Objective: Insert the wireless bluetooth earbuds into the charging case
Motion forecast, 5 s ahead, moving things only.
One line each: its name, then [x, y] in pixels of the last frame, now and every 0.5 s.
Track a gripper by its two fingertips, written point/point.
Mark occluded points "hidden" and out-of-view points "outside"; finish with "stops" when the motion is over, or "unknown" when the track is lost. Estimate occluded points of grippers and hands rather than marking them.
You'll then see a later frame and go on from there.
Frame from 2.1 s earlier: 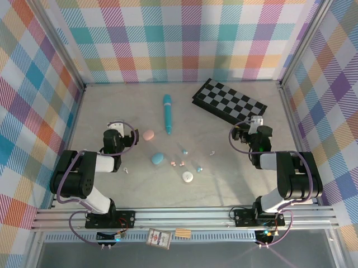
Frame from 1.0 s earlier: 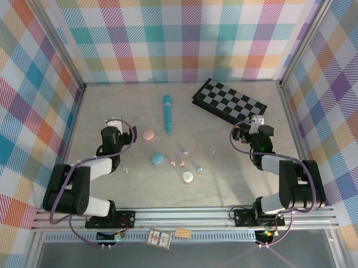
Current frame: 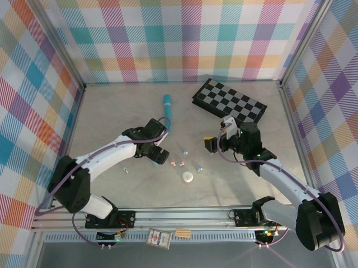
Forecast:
blue charging case: [158, 159] hidden hidden hidden hidden [180, 147] [179, 141] [178, 133] [177, 125] stops
robot's left gripper: [145, 146]/[162, 156] [150, 154]/[159, 163] [154, 157]/[159, 161] [165, 146]/[169, 151] [175, 143]/[178, 149] [177, 144]/[180, 150] [175, 140]/[181, 151] [170, 125]/[182, 141] [174, 123]/[182, 136] [175, 123]/[179, 131] [177, 126]/[180, 131]
robot's right gripper: [205, 138]/[220, 129] [205, 141]/[220, 131] [206, 141]/[220, 132] [202, 134]/[215, 135] [184, 143]/[192, 147] [180, 144]/[185, 147] [181, 144]/[182, 145] [183, 130]/[183, 132] [183, 122]/[183, 124] [184, 122]/[183, 124] [183, 122]/[183, 127]

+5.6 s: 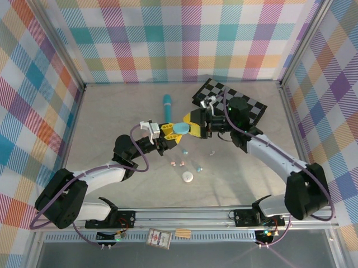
blue charging case: [181, 128] [180, 132] [179, 132] [178, 132] [178, 131] [175, 130] [164, 124] [153, 118] [146, 115] stops
robot's left gripper: [178, 128]/[180, 133] [177, 131]/[179, 137] [177, 131]/[178, 137] [177, 133]/[178, 138] [177, 133]/[178, 139] [172, 132]/[174, 137] [165, 129]/[167, 135] [148, 120]/[151, 125] [144, 118]/[148, 123] stops
robot's right gripper: [184, 120]/[186, 129] [187, 135]/[195, 122] [185, 135]/[194, 120] [185, 126]/[197, 111] [184, 124]/[196, 110] [205, 122]/[219, 120] [203, 143]/[217, 144] [189, 155]/[202, 149] [182, 153]/[190, 149] [181, 151]/[186, 149] [182, 151]/[185, 150]

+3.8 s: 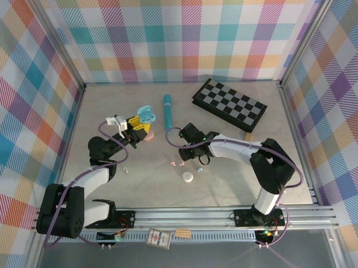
blue charging case: [146, 115] [146, 115] [146, 115] [147, 116] [153, 117] [165, 120] [172, 121] [175, 121] stops
robot's left gripper: [144, 118]/[148, 123] [144, 119]/[148, 123] [144, 119]/[147, 123] [145, 119]/[148, 124] [150, 121]/[153, 126] [164, 124]/[167, 129] [170, 125]/[174, 131] [173, 124]/[176, 129] stops
robot's right gripper: [184, 154]/[193, 149] [182, 152]/[188, 149] [182, 152]/[186, 150] [183, 150]/[185, 149] [184, 138]/[187, 137] [176, 127]/[178, 127] [171, 121]/[172, 121] [170, 121]/[172, 121] [171, 120]/[174, 120] stops

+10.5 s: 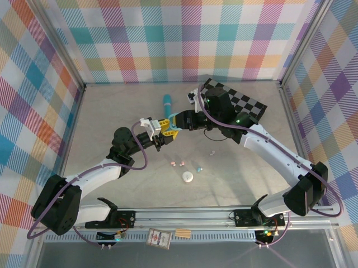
robot's right gripper: [173, 121]/[178, 120] [174, 121]/[179, 120] [174, 123]/[180, 122] [175, 124]/[180, 123] [175, 124]/[180, 122] [175, 124]/[179, 122] [177, 126]/[180, 123] [176, 127]/[179, 123] [176, 127]/[180, 123] [183, 132]/[188, 127] [209, 145]/[217, 144]

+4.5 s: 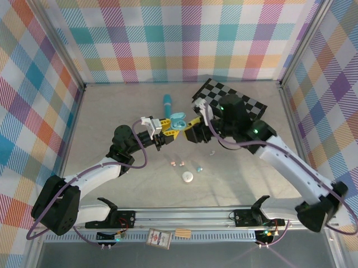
blue charging case: [178, 122] [174, 121] [171, 120] stops
blue earbud: [175, 125] [172, 124] [168, 123] stops
robot's left gripper: [175, 124]/[178, 130] [170, 121]/[173, 127] [166, 121]/[169, 127] stops
robot's right gripper: [183, 132]/[187, 126] [210, 144]/[217, 143] [194, 156]/[202, 157] [191, 159]/[197, 159] [196, 170]/[202, 171] [195, 163]/[201, 164] [193, 165]/[199, 165] [193, 171]/[198, 172] [194, 172]/[198, 173] stops

